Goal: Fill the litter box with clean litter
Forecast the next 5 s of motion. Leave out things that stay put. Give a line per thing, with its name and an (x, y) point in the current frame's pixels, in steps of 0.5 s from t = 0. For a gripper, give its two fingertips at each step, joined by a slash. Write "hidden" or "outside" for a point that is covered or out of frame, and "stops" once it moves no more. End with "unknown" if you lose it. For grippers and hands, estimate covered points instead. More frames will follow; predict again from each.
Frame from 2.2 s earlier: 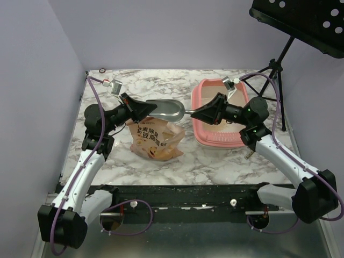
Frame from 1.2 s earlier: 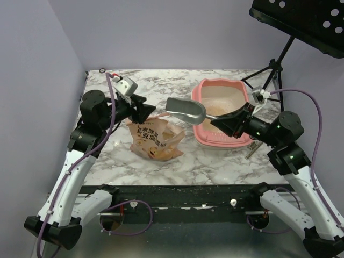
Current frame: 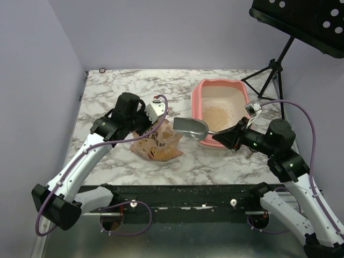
metal scoop: (195, 129) (192, 126) (184, 136) (178, 139) (174, 140) (171, 141) (169, 142) (167, 144) (168, 144) (170, 144) (174, 144)
tan printed litter bag: (156, 140) (158, 143) (158, 145) (158, 145) (159, 145) (159, 145) (160, 145) (160, 146) (162, 147) (163, 148) (165, 148)
robot's left gripper: (154, 125)/(154, 125) (151, 133)/(151, 133) (147, 135)/(147, 135) (149, 133)/(149, 133) (155, 135)/(155, 135) (157, 135)/(157, 135) stops
robot's right gripper: (213, 135)/(215, 133) (210, 129)/(212, 128) (202, 135)/(204, 133) (192, 137)/(195, 135) (183, 135)/(186, 133) (181, 132)/(185, 130) (174, 139)/(177, 138) (171, 147)/(174, 147) (177, 149)/(178, 149) (183, 150)/(183, 151) (190, 149)/(190, 149)

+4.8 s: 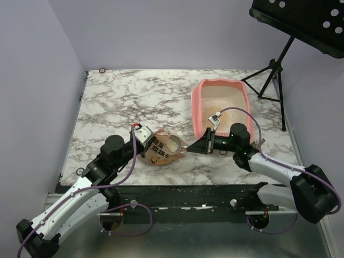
metal scoop: (171, 144) (177, 144) (183, 147) (188, 145) (189, 144) (191, 144) (195, 140) (206, 127) (221, 119) (229, 118) (229, 114)
robot's left gripper: (157, 136)/(157, 136) (161, 137)/(161, 137) (169, 139)/(169, 139) (170, 138)/(170, 138) (166, 137)/(166, 137) (162, 136)/(162, 136) stops
robot's right gripper: (187, 149)/(187, 150) (194, 149)/(195, 149) (199, 152)/(200, 153) (204, 152)/(205, 152) (208, 156)/(208, 157) (209, 156)/(210, 158) (212, 152)/(212, 154) (220, 142)/(220, 143) (231, 134)/(231, 136) (234, 133)/(236, 135) (233, 121)/(236, 122)

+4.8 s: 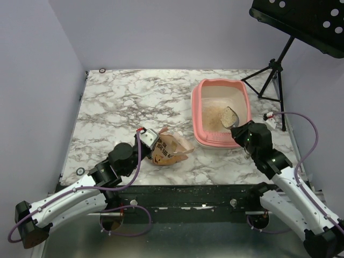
metal scoop: (230, 118) (228, 108) (225, 105) (221, 102) (210, 112) (199, 127) (188, 141) (185, 143) (183, 143) (177, 145) (169, 148)
robot's right gripper: (233, 129)/(236, 131) (230, 115)/(233, 116) (226, 107)/(230, 106) (230, 107)/(235, 107) (212, 123)/(214, 122) (209, 131)/(211, 129) (204, 142)/(206, 140) (196, 143)/(198, 141) (193, 138)/(196, 137) (185, 141)/(188, 140) (177, 148)/(180, 148)

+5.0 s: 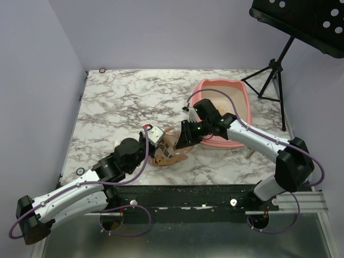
metal scoop: (169, 148) (168, 148) (169, 147) (174, 146) (178, 145) (183, 145) (189, 147) (193, 148) (196, 141) (207, 122) (221, 107)
robot's left gripper: (163, 136)/(163, 136) (162, 137)/(162, 137) (160, 136)/(160, 136) (158, 137)/(158, 137) (160, 137)/(160, 137) (165, 137)/(165, 137) (168, 139)/(168, 139) (165, 138)/(165, 138) (158, 135)/(158, 135) (156, 136)/(156, 136) (155, 136)/(155, 136)
robot's right gripper: (177, 148)/(180, 148) (176, 153)/(177, 153) (180, 151)/(181, 151) (188, 152)/(189, 152) (194, 152)/(195, 152) (198, 153)/(199, 154) (205, 157)/(206, 159) (209, 160)/(210, 161) (211, 157)/(211, 158) (219, 139)/(219, 141) (235, 121)/(235, 123)

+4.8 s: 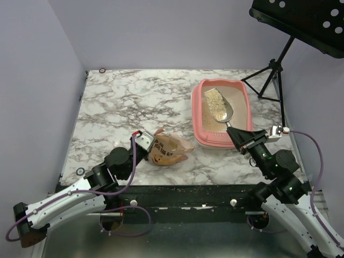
metal scoop: (220, 107) (223, 107) (227, 107) (223, 108) (220, 105) (220, 107) (205, 122) (191, 137) (182, 143) (174, 146) (168, 148)
robot's right gripper: (228, 127)/(228, 129) (238, 118)/(238, 120) (231, 123)/(233, 126) (225, 119)/(229, 120) (224, 114)/(228, 113) (231, 115)/(235, 114) (218, 130)/(221, 129) (209, 141)/(211, 139) (197, 147)/(199, 145) (185, 146)/(187, 144) (174, 152)/(176, 151)

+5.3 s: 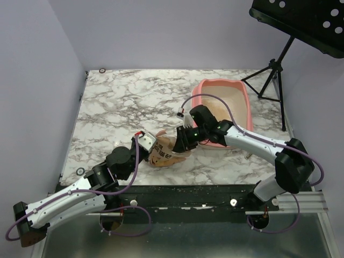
metal scoop: (166, 148) (166, 148) (169, 148) (175, 148) (180, 148) (186, 147) (191, 149) (194, 142) (199, 123) (225, 100) (228, 108)
robot's left gripper: (155, 137)/(155, 137) (155, 137)/(155, 137) (157, 137)/(157, 137) (159, 140)/(159, 140) (160, 139)/(160, 139) (164, 138)/(164, 138) (165, 138)/(165, 138) (160, 137)/(160, 137) (157, 137)/(157, 137) stops
robot's right gripper: (172, 153)/(175, 153) (174, 152)/(175, 152) (182, 154)/(184, 154) (190, 158)/(191, 159) (196, 158)/(197, 160) (200, 158)/(201, 160) (207, 163)/(208, 164) (211, 160)/(211, 161) (215, 143)/(214, 144) (230, 121)/(230, 122) (229, 120)/(231, 122)

